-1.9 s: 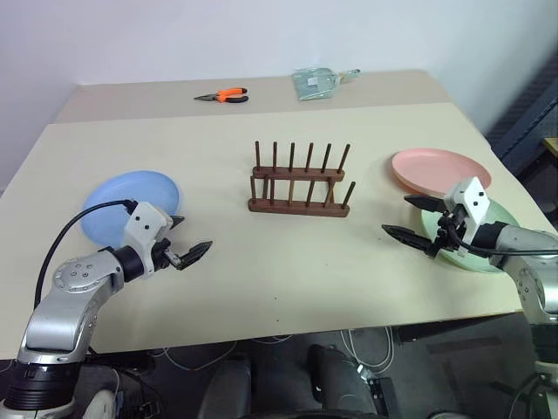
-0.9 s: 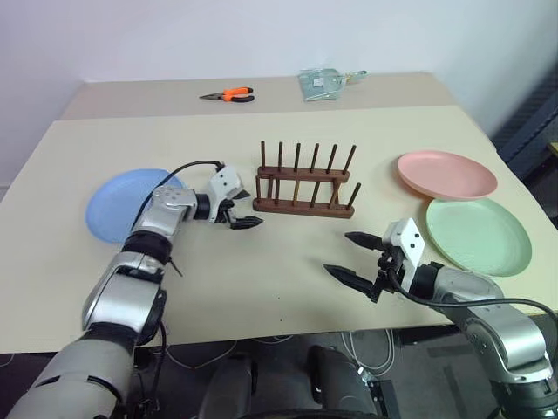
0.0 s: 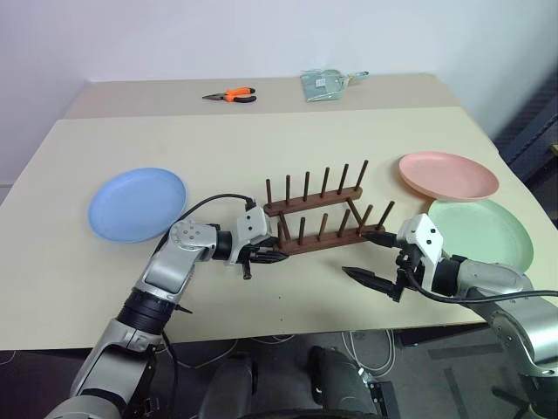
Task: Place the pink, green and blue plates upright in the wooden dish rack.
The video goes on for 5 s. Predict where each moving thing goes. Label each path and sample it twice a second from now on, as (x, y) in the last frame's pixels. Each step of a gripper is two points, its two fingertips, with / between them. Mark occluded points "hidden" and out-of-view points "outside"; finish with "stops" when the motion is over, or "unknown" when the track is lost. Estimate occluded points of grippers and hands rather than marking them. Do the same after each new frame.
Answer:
wooden dish rack: (324, 216) (326, 218) (319, 219) (317, 202) (312, 187) (313, 184) (313, 181) (312, 180) (319, 181) (315, 180) (313, 180)
pink plate: (449, 176) (449, 176) (439, 172) (439, 173) (439, 172) (443, 170) (447, 168) (439, 90) (376, 75) (366, 124) (362, 145)
green plate: (480, 237) (480, 237) (471, 232) (471, 233) (470, 231) (472, 231) (473, 231) (472, 230) (481, 235) (476, 232) (474, 230)
left gripper: (289, 256)/(280, 240) (287, 252)/(280, 236) (258, 260)/(255, 242) (280, 241)/(274, 230) (293, 226)/(285, 220) (301, 231)/(295, 224) (310, 236)/(305, 228) (310, 240)/(307, 231) (305, 238)/(302, 230) (308, 237)/(304, 229) (314, 241)/(310, 233)
right gripper: (341, 267)/(361, 234) (351, 285)/(369, 252) (368, 268)/(370, 264) (359, 237)/(362, 233) (359, 212)/(363, 208) (395, 204)/(398, 199) (430, 195)/(434, 190) (428, 139)/(433, 134) (370, 109)/(388, 102) (367, 130)/(386, 121) (393, 193)/(421, 176)

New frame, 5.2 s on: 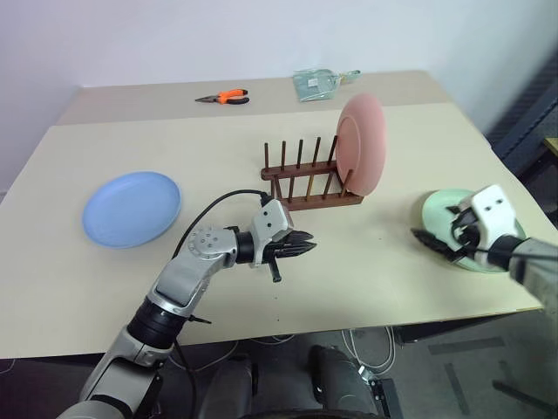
green plate: (474, 230) (482, 218) (429, 102) (329, 62) (316, 127) (317, 142) (320, 148) stops
blue plate: (132, 209) (132, 209) (130, 210) (129, 210) (127, 211) (126, 211) (139, 197) (168, 163) (197, 128) (225, 97) (237, 81)
left gripper: (317, 244)/(314, 237) (317, 245)/(314, 237) (308, 244)/(304, 237) (298, 238)/(295, 231) (282, 225)/(272, 216) (253, 189)/(226, 177) (189, 146)/(155, 143) (171, 139)/(152, 138) (153, 132)/(148, 134) (120, 87)/(100, 97) (61, 59)/(24, 79)
right gripper: (411, 230)/(446, 208) (439, 226)/(446, 219) (402, 105)/(413, 98) (322, 45)/(337, 41) (304, 97)/(319, 82) (293, 100)/(322, 52) (270, 151)/(291, 88) (259, 169)/(273, 111) (248, 188)/(255, 133) (239, 164)/(244, 128) (229, 141)/(235, 128)

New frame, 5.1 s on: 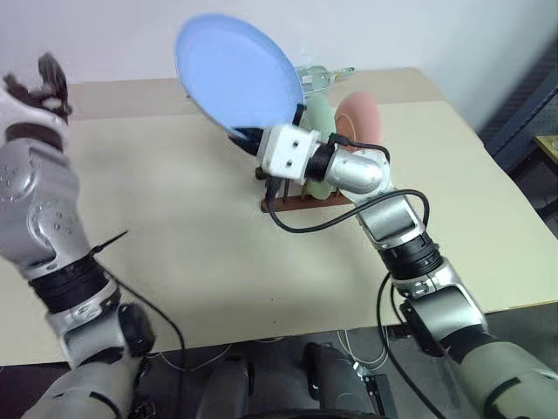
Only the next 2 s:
pink plate: (357, 143) (360, 144) (357, 143) (364, 145) (371, 147)
green plate: (317, 147) (320, 147) (317, 147) (323, 148) (330, 148)
blue plate: (239, 78) (250, 89) (271, 121) (281, 139) (288, 150)
left gripper: (49, 53)/(9, 75) (211, 204)/(182, 193) (242, 229)/(218, 213) (251, 234)/(228, 217) (254, 237)/(231, 219)
right gripper: (228, 136)/(234, 128) (237, 89)/(254, 86) (260, 97)/(272, 97) (305, 107)/(327, 87) (370, 141)/(400, 110)

